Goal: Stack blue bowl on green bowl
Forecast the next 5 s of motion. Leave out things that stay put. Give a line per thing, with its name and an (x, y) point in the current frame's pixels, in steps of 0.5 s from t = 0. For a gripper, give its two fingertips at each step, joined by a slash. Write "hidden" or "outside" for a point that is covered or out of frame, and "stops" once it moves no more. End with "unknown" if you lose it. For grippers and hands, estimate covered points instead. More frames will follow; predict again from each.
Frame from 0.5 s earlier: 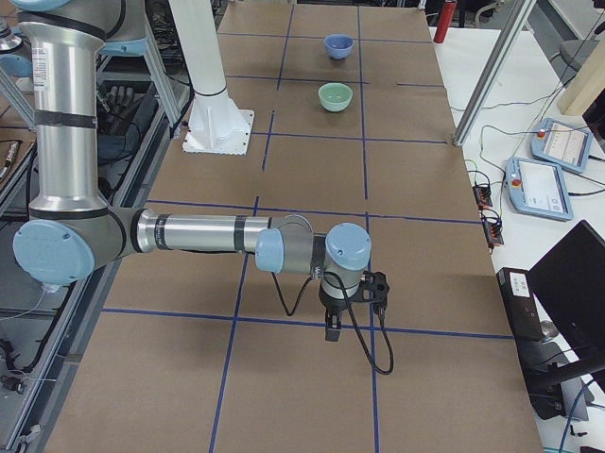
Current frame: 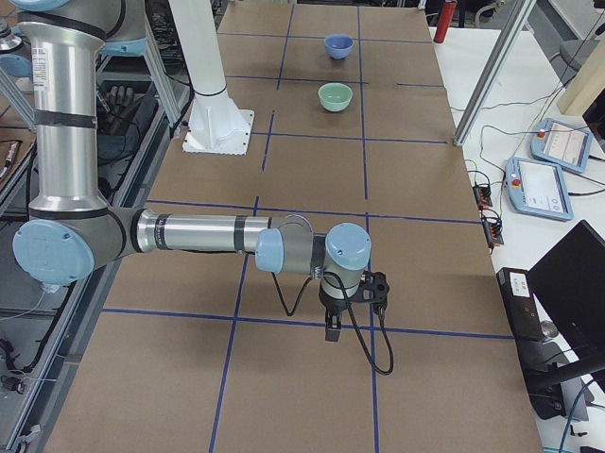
blue bowl: (338, 46) (338, 46) (338, 46) (338, 46) (338, 47) (340, 48) (342, 49) (344, 51) (340, 71) (337, 83) (335, 90)
right gripper: outside outside outside (338, 33)/(338, 31) (338, 37)/(338, 35) (339, 39)/(339, 37) (339, 39)/(339, 37) (339, 40)/(339, 38) (335, 61)/(335, 59) (331, 73)/(331, 71) (330, 79)/(330, 77)

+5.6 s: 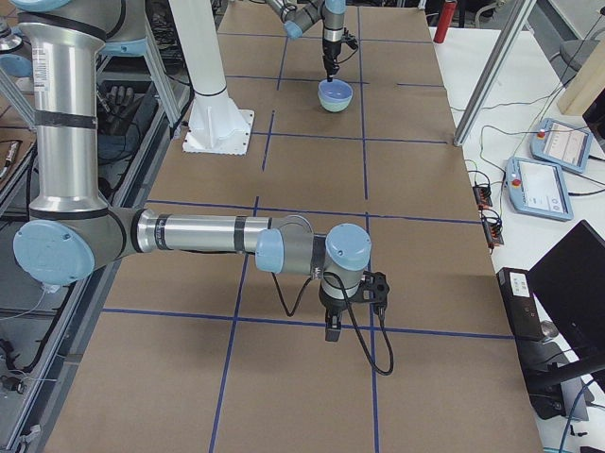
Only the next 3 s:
right gripper: (330, 82)/(329, 79) (334, 62)/(333, 59) (338, 42)/(337, 38) (341, 27)/(340, 24) outside outside outside

